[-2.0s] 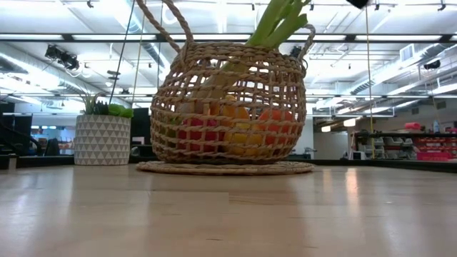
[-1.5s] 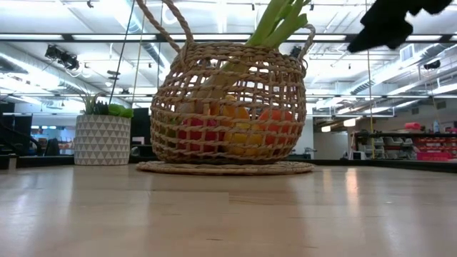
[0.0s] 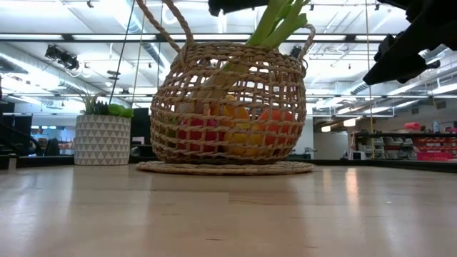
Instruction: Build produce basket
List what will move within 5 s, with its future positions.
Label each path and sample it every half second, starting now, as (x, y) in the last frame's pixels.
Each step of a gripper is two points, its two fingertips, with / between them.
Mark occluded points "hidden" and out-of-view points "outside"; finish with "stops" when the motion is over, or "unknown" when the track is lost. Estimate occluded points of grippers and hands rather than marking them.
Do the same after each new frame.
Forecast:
green leek: (241, 57) (241, 57) (242, 58) (243, 59) (244, 60) (244, 60) (246, 61) (246, 61) (246, 61) (246, 61) (244, 67)
robot's left gripper: (270, 2)/outside (277, 5)/outside (269, 19)/outside (268, 21)/outside (276, 2)/outside outside outside outside outside outside outside
robot's right gripper: (386, 58)/(363, 83) (388, 63)/(364, 85) (385, 64)/(362, 86) (385, 64)/(362, 86) (384, 63)/(362, 86) (384, 63)/(362, 86) (384, 63)/(362, 86) (384, 63)/(362, 86) (384, 63)/(362, 86) (380, 63)/(359, 86) (331, 24)/(318, 37)

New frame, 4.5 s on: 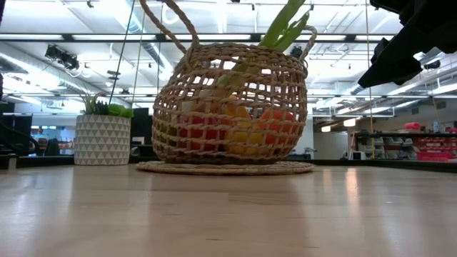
green leek: (246, 61) (244, 67) (241, 73) (234, 76) (232, 75) (227, 73) (228, 76) (231, 73) (235, 72) (240, 76) (244, 80)
robot's right gripper: (380, 63)/(359, 86) (331, 24)/(318, 37) (274, 40)/(278, 45) (245, 39)/(250, 47) (249, 54)/(253, 56) (244, 36)/(248, 38) outside (235, 70)/(238, 69) (279, 1)/(276, 12) outside/(312, 3) (383, 56)/(364, 76)

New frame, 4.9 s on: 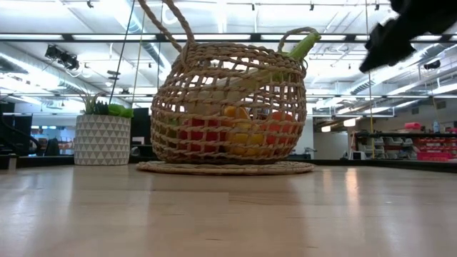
robot's right gripper: (375, 51)/(358, 70) (373, 59)/(356, 76) (369, 60)/(353, 76) (367, 74)/(353, 89) (368, 74)/(353, 89) (422, 77)/(391, 98) (429, 83)/(398, 102) (419, 81)/(388, 99) (421, 106)/(392, 119) outside outside

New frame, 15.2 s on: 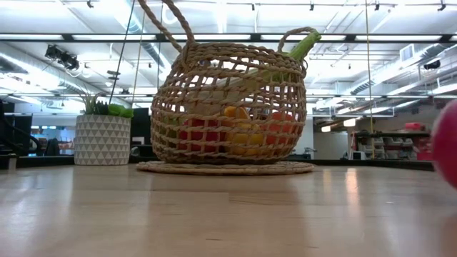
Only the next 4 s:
red apple: (456, 144) (391, 148) (380, 148) (394, 147) (402, 148) (385, 149) (351, 149) (337, 150) (354, 151)
robot's right gripper: outside (431, 35)/(394, 26) (436, 79)/(410, 64) (451, 137)/(420, 117) outside outside (349, 106)/(336, 91) (365, 91)/(350, 79) (373, 100)/(366, 95)

